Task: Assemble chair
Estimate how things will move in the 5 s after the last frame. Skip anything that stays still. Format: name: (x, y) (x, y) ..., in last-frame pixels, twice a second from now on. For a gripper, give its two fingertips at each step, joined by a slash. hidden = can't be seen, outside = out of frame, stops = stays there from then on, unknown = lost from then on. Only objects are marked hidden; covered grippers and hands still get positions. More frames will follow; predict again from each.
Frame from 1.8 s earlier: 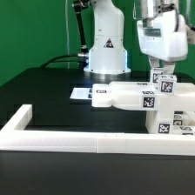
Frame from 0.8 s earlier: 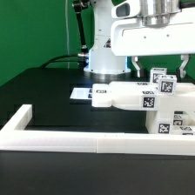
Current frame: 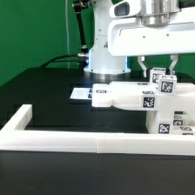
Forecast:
white chair assembly: (155, 105) (155, 106) (155, 107) (155, 107) (154, 107) (149, 107) (131, 108) (131, 108) (131, 108) (132, 108) (138, 107)
white tagged cube nut: (158, 76) (158, 77) (158, 77) (157, 77) (157, 77) (148, 78) (121, 80) (121, 80) (121, 80) (124, 79) (135, 76)
gripper: (152, 77)/(166, 76) (153, 77)/(165, 77) (155, 76)/(163, 78) (158, 76)/(160, 78) (158, 76)/(156, 78) (155, 76)/(161, 79) (147, 77)/(168, 78) (141, 72)/(166, 71) (144, 67)/(169, 65) (154, 70)/(180, 69) (165, 76)/(192, 75)

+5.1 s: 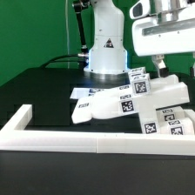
white chair assembly: (140, 107) (150, 106) (150, 106) (150, 106) (150, 106) (150, 106) (150, 106) (150, 106) (150, 106) (151, 106) (153, 107)
white tagged cube nut: (137, 76) (157, 77) (157, 77) (157, 77) (157, 77) (157, 77) (157, 77) (156, 77) (156, 77) (157, 77) (159, 78)
gripper: (168, 78)/(193, 78) (181, 84)/outside (176, 73)/outside (167, 59)/(193, 56) (152, 65)/(184, 63) (138, 68)/(171, 66) (141, 74)/(174, 72) (147, 74)/(167, 73) (150, 74)/(164, 73) (153, 74)/(166, 74) (157, 74)/(165, 75)

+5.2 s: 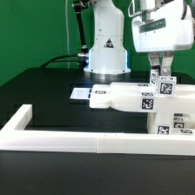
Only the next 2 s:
white chair assembly: (154, 107) (152, 106) (150, 105) stops
gripper: (158, 74)/(164, 75) (161, 74)/(162, 75) (163, 72)/(160, 74) (167, 67)/(163, 70) (170, 61)/(167, 62)

